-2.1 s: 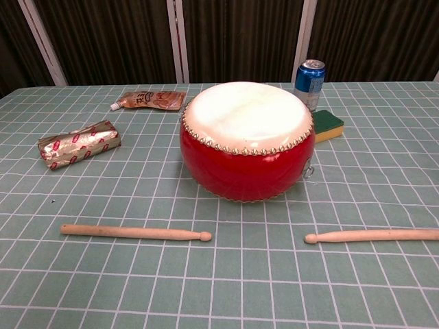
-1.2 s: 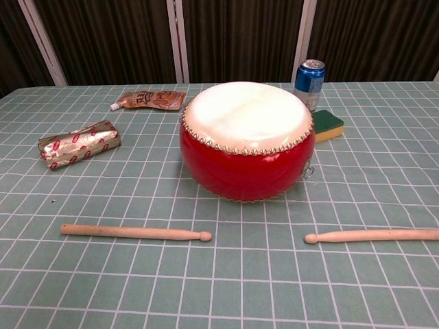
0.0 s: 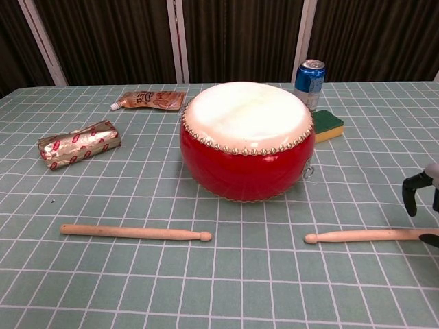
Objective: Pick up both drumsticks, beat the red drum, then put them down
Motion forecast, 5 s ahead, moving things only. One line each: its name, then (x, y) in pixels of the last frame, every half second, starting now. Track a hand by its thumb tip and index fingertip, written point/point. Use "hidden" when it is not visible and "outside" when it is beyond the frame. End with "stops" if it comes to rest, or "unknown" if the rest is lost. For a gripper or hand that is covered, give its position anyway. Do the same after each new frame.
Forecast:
wooden drumstick: (136, 232) (136, 232) (136, 232) (136, 232) (136, 232) (136, 232) (136, 232) (136, 232) (136, 233) (137, 226) (125, 176)
wooden drumstick: (381, 235) (381, 235) (383, 235) (375, 225) (404, 162) (429, 125) (434, 120) stops
left robot hand: outside outside outside outside outside outside (51, 210)/(60, 191) (78, 229)/(87, 211) (90, 239)/(95, 225) (92, 231)/(94, 221) (79, 183)/(80, 171)
right robot hand: (420, 237)/(412, 215) (429, 239)/(422, 219) (433, 240)/(428, 227) (432, 223)/(428, 211) outside outside outside outside outside outside outside

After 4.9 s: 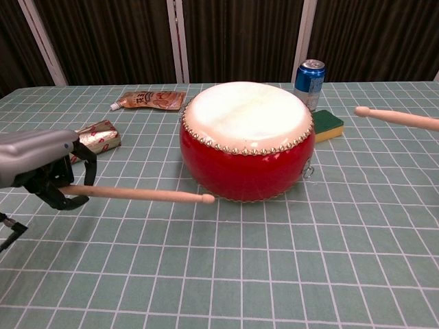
wooden drumstick: (133, 194) (95, 106) (112, 50) (125, 39) (129, 34) (125, 28) (120, 20) (122, 28) (158, 29) (193, 37) (189, 72)
wooden drumstick: (435, 124) (435, 112) (419, 92) (382, 77) (348, 77) (324, 65) (306, 63) (323, 87) (359, 25) (389, 13) (403, 19)
left robot hand: (87, 199)/(88, 187) (48, 122)/(47, 108) (67, 65)/(62, 51) (83, 51)/(80, 36) (88, 46)/(87, 31) (83, 41)/(82, 25) (76, 35)/(75, 19) (78, 42)/(78, 27) (114, 42)/(114, 26) (151, 50)/(151, 34) (149, 84)/(151, 70)
right robot hand: outside outside outside outside (403, 80)/(404, 66) (379, 73)/(380, 59) (359, 77)/(360, 63) (371, 91)/(369, 77) (407, 39)/(409, 23) outside outside

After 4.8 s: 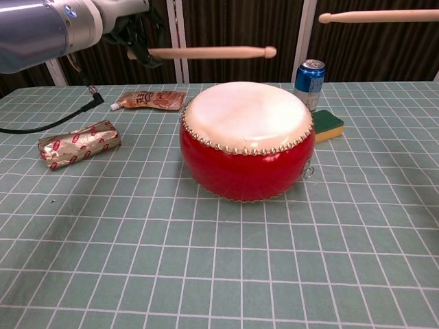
wooden drumstick: (202, 53) (169, 101) hidden hidden hidden hidden hidden (200, 1) (185, 68) (180, 85) (155, 71)
wooden drumstick: (400, 16) (409, 25) (378, 17) (345, 10) (318, 55) (330, 87) (374, 48) (392, 43) (407, 51) (418, 52) (424, 57)
left robot hand: (161, 63)/(160, 48) (130, 116)/(136, 103) outside outside outside outside (115, 3)/(114, 0) (160, 16)/(158, 1) (146, 81)/(149, 67) (142, 97)/(147, 82) (118, 86)/(119, 67)
right robot hand: outside outside outside (400, 25)/(404, 8) (368, 60)/(369, 45) (378, 84)/(375, 70) (435, 45)/(432, 29) outside outside outside outside

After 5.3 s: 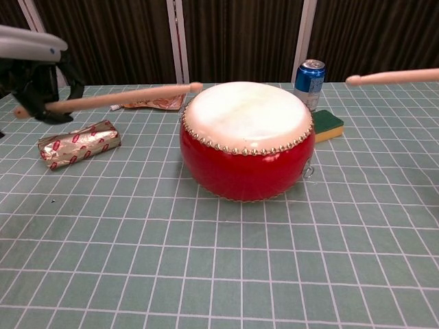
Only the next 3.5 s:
wooden drumstick: (108, 100) (96, 135) (106, 171) (115, 197) (119, 199) (119, 186) (125, 168) (126, 166)
wooden drumstick: (429, 75) (437, 138) (438, 191) (437, 212) (437, 217) (437, 224) (436, 236) (437, 243)
left robot hand: (71, 119)/(71, 101) (62, 157)/(60, 139) (71, 190)/(70, 174) (80, 209)/(80, 195) (76, 223)/(79, 202) (50, 216)/(56, 189) (8, 176)/(17, 153) outside

